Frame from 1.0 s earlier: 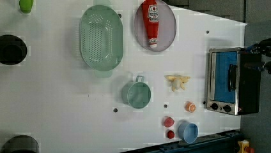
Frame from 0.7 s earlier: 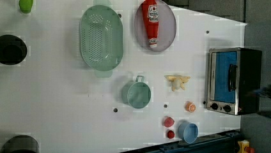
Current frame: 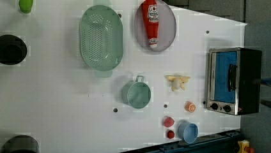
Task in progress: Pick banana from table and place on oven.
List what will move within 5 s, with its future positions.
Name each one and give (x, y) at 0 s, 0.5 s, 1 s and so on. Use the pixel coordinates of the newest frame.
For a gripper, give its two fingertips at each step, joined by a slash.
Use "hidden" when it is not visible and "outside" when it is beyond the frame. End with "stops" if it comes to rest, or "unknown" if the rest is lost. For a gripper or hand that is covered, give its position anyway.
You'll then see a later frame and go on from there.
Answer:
peeled toy banana: (177, 82) (177, 82) (177, 82) (177, 82) (182, 80) (211, 77) (240, 74) (266, 72) (269, 79) (267, 86) (260, 84)
black robot gripper: (253, 82)/(259, 102) (198, 77)/(208, 93) (183, 74)/(192, 88) (173, 77)/(182, 90) (178, 77)/(186, 85) (207, 72)/(215, 82) (237, 68)/(243, 79) (264, 65)/(269, 78) (267, 73)/(270, 85) (264, 81)/(269, 91) (258, 78)/(264, 90)

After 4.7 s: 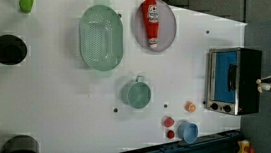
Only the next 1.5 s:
peeled toy banana: (265, 86) (256, 83) (253, 82) (253, 82)
black robot gripper: (261, 81)/(267, 90) (256, 76)/(261, 89) outside outside

